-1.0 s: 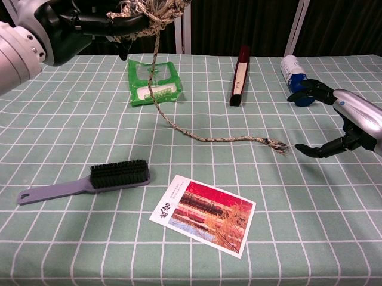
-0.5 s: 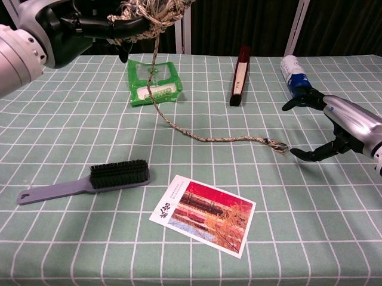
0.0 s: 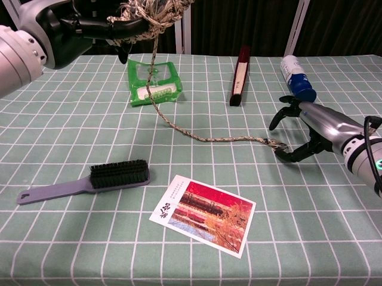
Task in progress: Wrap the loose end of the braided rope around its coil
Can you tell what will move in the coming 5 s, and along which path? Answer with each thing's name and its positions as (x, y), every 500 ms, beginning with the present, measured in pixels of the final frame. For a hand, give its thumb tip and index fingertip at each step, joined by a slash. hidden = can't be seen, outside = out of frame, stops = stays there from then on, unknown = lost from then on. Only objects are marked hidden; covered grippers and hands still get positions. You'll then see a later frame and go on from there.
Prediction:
braided rope coil: (160, 27) (157, 26) (157, 26) (156, 26) (150, 19) (135, 10) (150, 27) (175, 63) (200, 72) (177, 22) hidden
left robot hand: (146, 25)/(150, 6) (143, 23)/(148, 5) (143, 24)/(148, 5) (142, 25)/(147, 5) (133, 17)/(138, 2) (114, 6)/(117, 1) (134, 38)/(136, 15) (161, 75)/(165, 49) (182, 87)/(186, 56) (157, 24)/(173, 18) outside
right robot hand: (276, 152)/(271, 129) (273, 151)/(269, 136) (274, 149)/(273, 139) (278, 141)/(276, 135) (282, 114)/(279, 108) (282, 63)/(278, 57) outside outside outside outside outside

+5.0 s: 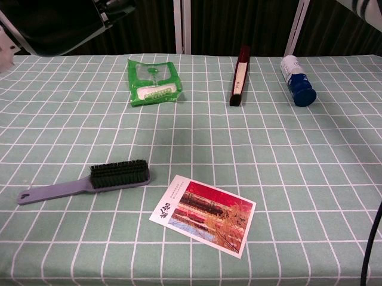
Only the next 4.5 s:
braided rope coil: hidden (239, 4) hidden (134, 3) (174, 6) (180, 8) (164, 8) (133, 3) (118, 1) (118, 2)
left robot hand: outside outside outside (124, 5)/(131, 0) (165, 14)/(166, 0) (166, 16)/(173, 2) (150, 10)/(169, 2) (125, 0)/(152, 0) (112, 0)/(140, 0) (111, 0)/(138, 0)
right robot hand: outside (285, 10)/(281, 2) (307, 0)/(303, 0) (258, 0)/(254, 0) outside outside outside outside outside (252, 6)/(248, 0)

